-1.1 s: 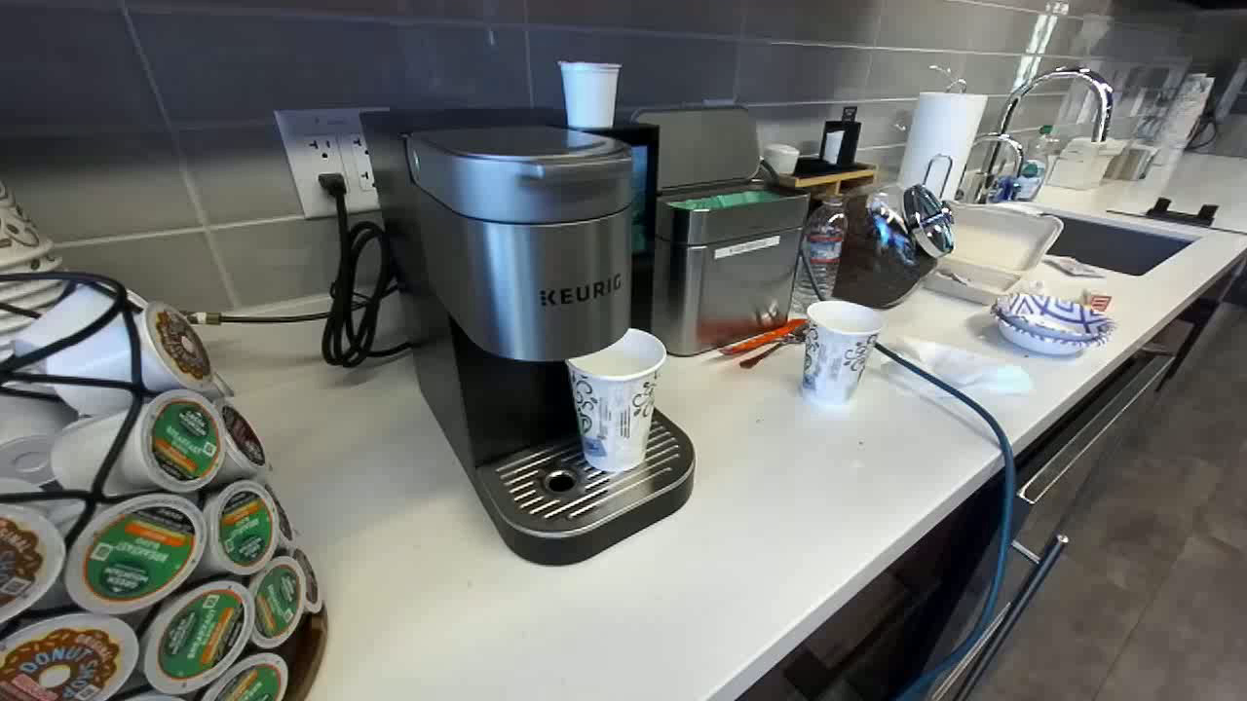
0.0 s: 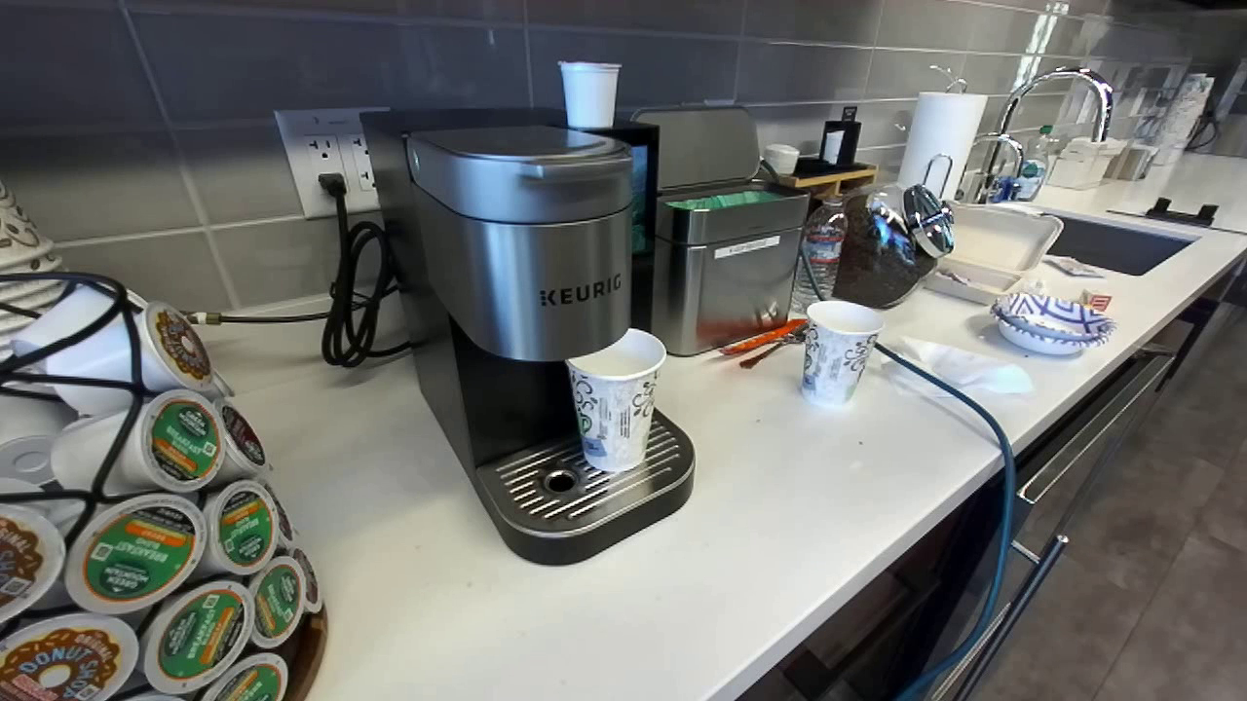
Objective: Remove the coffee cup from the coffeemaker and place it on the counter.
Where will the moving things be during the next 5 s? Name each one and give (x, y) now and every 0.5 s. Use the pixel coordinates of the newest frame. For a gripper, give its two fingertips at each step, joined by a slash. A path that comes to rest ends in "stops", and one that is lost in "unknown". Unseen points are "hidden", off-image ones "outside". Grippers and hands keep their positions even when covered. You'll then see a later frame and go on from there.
gripper: outside outside (1245, 275)/(1224, 293) (1136, 340)/(1111, 355) (1114, 367)/(1088, 390) (917, 376)/(854, 358) (783, 333)/(716, 317) (774, 325)/(695, 317) (733, 355)/(649, 345) (703, 356)/(641, 344) (663, 351)/(648, 348)

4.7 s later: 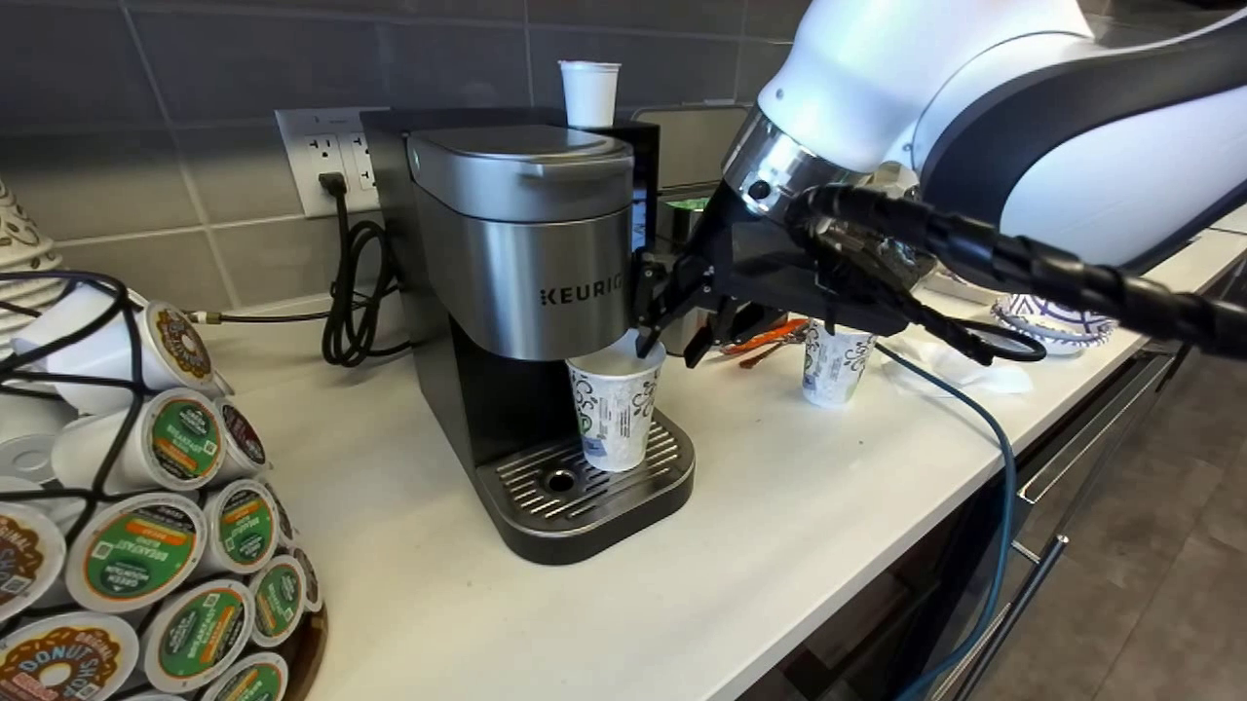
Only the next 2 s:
patterned white paper cup: (616, 399) (616, 387) (708, 320) (752, 295) (754, 349)
gripper: (689, 357)/(643, 348) (656, 346)/(653, 346) (738, 284)/(735, 284) (796, 258)/(793, 257) (793, 320)/(790, 320)

